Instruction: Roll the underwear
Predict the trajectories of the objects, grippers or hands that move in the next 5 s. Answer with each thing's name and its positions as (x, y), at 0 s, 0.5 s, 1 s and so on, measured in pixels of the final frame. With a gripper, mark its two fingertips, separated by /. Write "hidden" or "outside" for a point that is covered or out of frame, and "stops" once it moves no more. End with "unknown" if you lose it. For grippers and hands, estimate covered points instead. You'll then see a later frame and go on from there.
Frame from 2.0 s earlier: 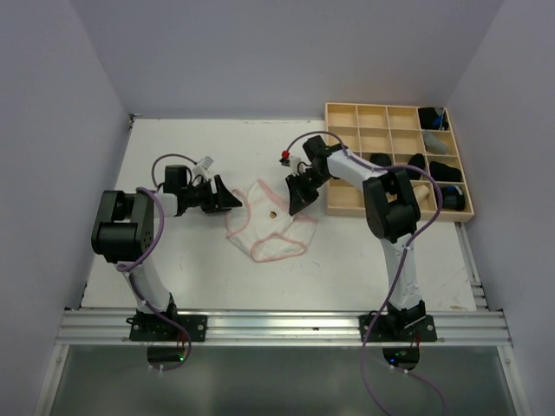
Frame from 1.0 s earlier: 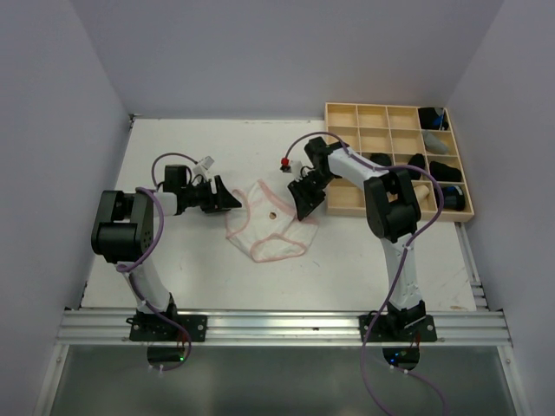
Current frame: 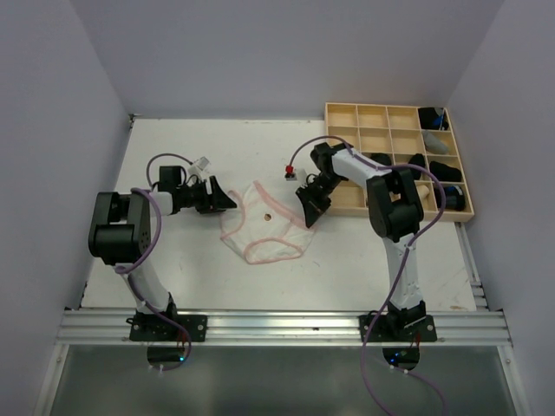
robot's left gripper: (225, 208)/(235, 205) (223, 210)/(233, 208) (219, 215)/(230, 217) (217, 185)/(227, 189) (235, 176)/(244, 181) (228, 187)/(239, 191) (213, 186)/(225, 189) (222, 177)/(233, 181) (226, 179)/(234, 182) (227, 187)/(230, 188) (228, 188)/(228, 188)
robot's right gripper: (308, 226)/(308, 226) (315, 226)/(315, 226) (305, 215)/(308, 213) (303, 219)/(303, 219) (295, 207)/(297, 205) (276, 224)/(281, 221) (284, 233)/(287, 230) (280, 236)/(285, 231) (276, 240)/(283, 237) (272, 247)/(278, 242) (275, 250)/(280, 245)

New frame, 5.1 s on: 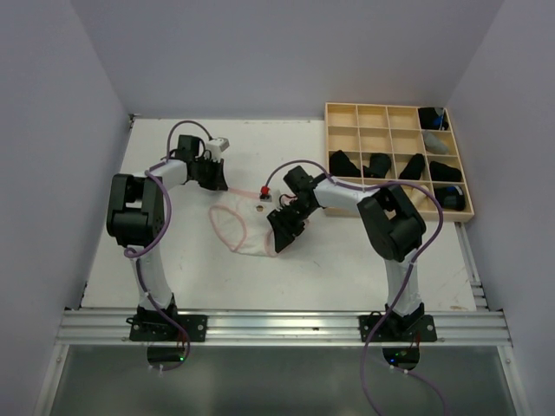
white underwear with pink trim: (256, 221) (260, 223) (261, 223) (256, 219) (255, 218) (256, 219) (258, 221) (260, 223) (272, 224) (270, 224) (255, 229)
robot's left gripper: (227, 188)/(227, 188) (223, 175)/(231, 179) (232, 203)/(235, 204) (217, 208)/(221, 207) (256, 232)/(258, 235) (260, 246)/(263, 246) (272, 237)/(274, 240) (272, 254)/(275, 255) (243, 204)/(246, 211) (239, 221)/(243, 223) (229, 207)/(235, 210)
robot's right gripper: (277, 251)/(281, 246) (276, 240)/(280, 235) (287, 215)/(290, 215) (282, 215)/(285, 215) (272, 196)/(276, 196) (273, 212)/(276, 213) (272, 205)/(276, 206) (276, 214)/(280, 215) (276, 215)/(281, 213) (295, 234)/(297, 232) (268, 258)/(271, 255)

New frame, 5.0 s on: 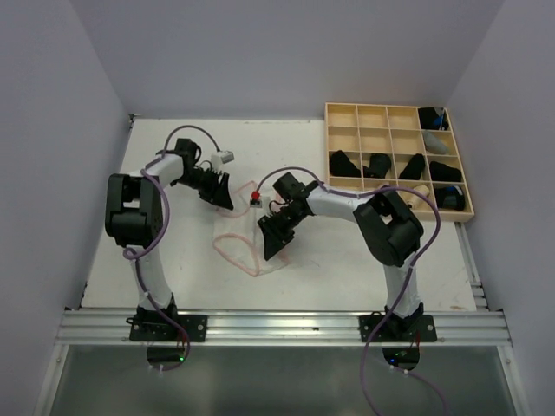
robot's left gripper: (228, 204)/(234, 208) (226, 218)/(232, 221) (215, 218)/(222, 219) (216, 216)/(222, 217) (215, 214)/(221, 215) (216, 188)/(222, 191) (247, 165)/(254, 171) (253, 177)/(258, 182) (256, 181)/(257, 183) (258, 176)/(258, 176) (254, 174)/(259, 178)
robot's right gripper: (266, 257)/(269, 254) (272, 210)/(275, 209) (273, 223)/(276, 223) (277, 216)/(279, 215) (271, 222)/(273, 221) (269, 209)/(275, 206) (280, 179)/(288, 174) (277, 192)/(284, 187) (281, 192)/(282, 192) (281, 186)/(281, 186) (281, 186)/(281, 186)

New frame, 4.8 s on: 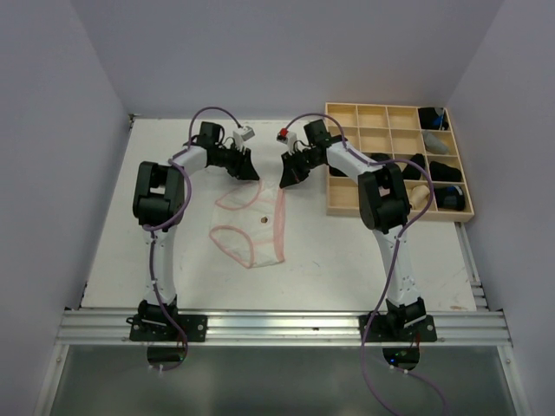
white underwear with pink trim: (251, 223) (251, 223) (251, 223) (251, 221) (252, 221) (254, 232) (255, 245) (259, 254) (260, 257) (254, 250) (244, 233)
robot's left gripper: (255, 174)/(259, 178) (257, 172)/(259, 175) (258, 176)/(262, 179) (260, 179)/(260, 179) (250, 175)/(250, 175) (247, 210)/(247, 210) (248, 232)/(248, 232) (251, 246)/(251, 246) (252, 248)/(253, 255) (242, 223)/(244, 225) (204, 197)/(211, 200)
robot's right gripper: (281, 186)/(281, 186) (281, 186)/(281, 186) (281, 189)/(281, 188) (281, 187)/(281, 186) (280, 181)/(281, 180) (281, 211)/(281, 211) (283, 228)/(283, 228) (288, 245)/(288, 244) (292, 250)/(293, 246) (281, 241)/(282, 240) (257, 207)/(260, 205)

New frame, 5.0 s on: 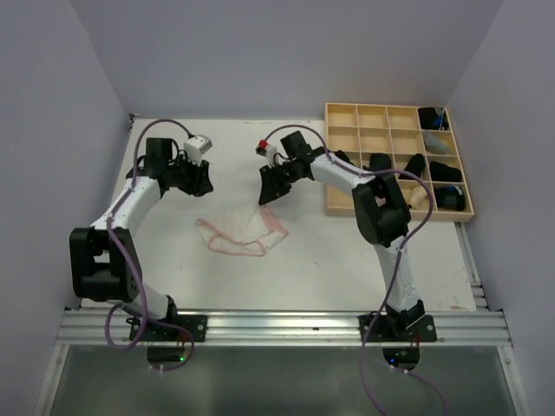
robot's left gripper: (207, 185)/(214, 189) (254, 213)/(259, 222) (257, 227)/(262, 236) (261, 230)/(261, 231) (270, 225)/(270, 225) (276, 231)/(276, 231) (278, 237)/(279, 238) (276, 234)/(281, 240) (276, 234)/(281, 240) (274, 234)/(279, 241) (272, 235)/(273, 237)
robot's right gripper: (260, 203)/(263, 201) (286, 227)/(286, 227) (277, 231)/(277, 231) (277, 234)/(277, 234) (277, 234)/(277, 234) (279, 234)/(279, 234) (282, 230)/(288, 233) (286, 227)/(291, 230) (280, 217)/(287, 220) (285, 227)/(285, 227) (287, 228)/(287, 228)

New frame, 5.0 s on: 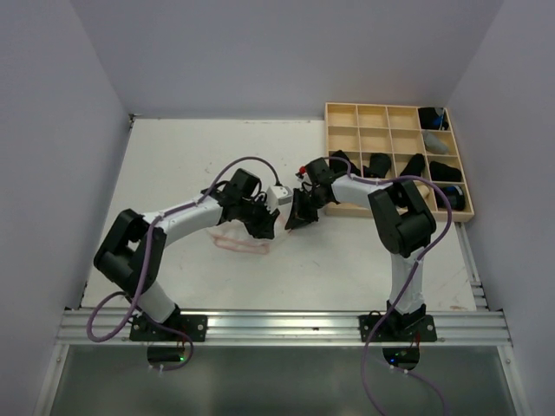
robot's left gripper: (272, 233)/(274, 236) (266, 245)/(268, 250) (251, 200)/(258, 214) (198, 214)/(206, 216) (203, 217)/(208, 218) (204, 223)/(204, 223) (194, 222)/(199, 226) (201, 193)/(204, 196) (219, 224)/(222, 224) (220, 194)/(224, 197) (234, 205)/(236, 204)
robot's right gripper: (287, 228)/(287, 228) (281, 207)/(286, 209) (261, 176)/(269, 175) (265, 198)/(274, 194) (267, 205)/(274, 199) (272, 205)/(273, 205) (270, 206)/(274, 205) (270, 191)/(277, 188) (264, 222)/(270, 222) (257, 201)/(263, 203) (259, 210)/(260, 211)

